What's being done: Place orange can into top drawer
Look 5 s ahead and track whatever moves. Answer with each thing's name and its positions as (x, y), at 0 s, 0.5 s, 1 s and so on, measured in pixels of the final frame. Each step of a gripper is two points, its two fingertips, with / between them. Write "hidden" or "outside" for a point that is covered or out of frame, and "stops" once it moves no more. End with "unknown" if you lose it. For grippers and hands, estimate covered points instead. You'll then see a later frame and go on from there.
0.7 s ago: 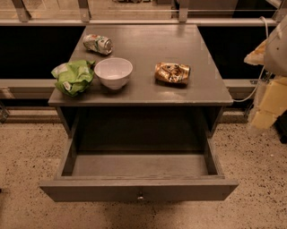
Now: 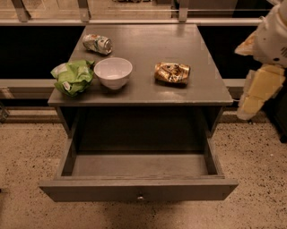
orange can: (173, 73) (173, 73) (173, 73) (172, 73) (171, 74) (168, 82) (170, 86) (166, 113) (160, 129) (154, 142) (148, 154)
robot gripper: (242, 117)/(235, 51) (216, 102)/(211, 47) (189, 86)/(187, 43) (180, 90)/(180, 52) (171, 94)/(173, 60) (168, 91)/(168, 74) (170, 97)/(169, 75) (166, 123)/(165, 100) (160, 140)/(159, 117) (153, 152)/(152, 131) (148, 163)/(147, 144)

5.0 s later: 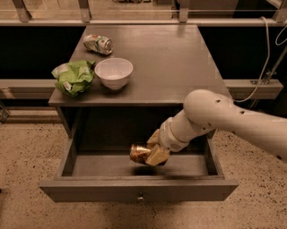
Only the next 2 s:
orange can: (148, 154) (147, 159) (146, 163) stops
robot gripper: (148, 163)/(147, 144) (146, 167)/(145, 149) (144, 171)/(144, 154) (144, 173)/(145, 150) (146, 177)/(148, 136)

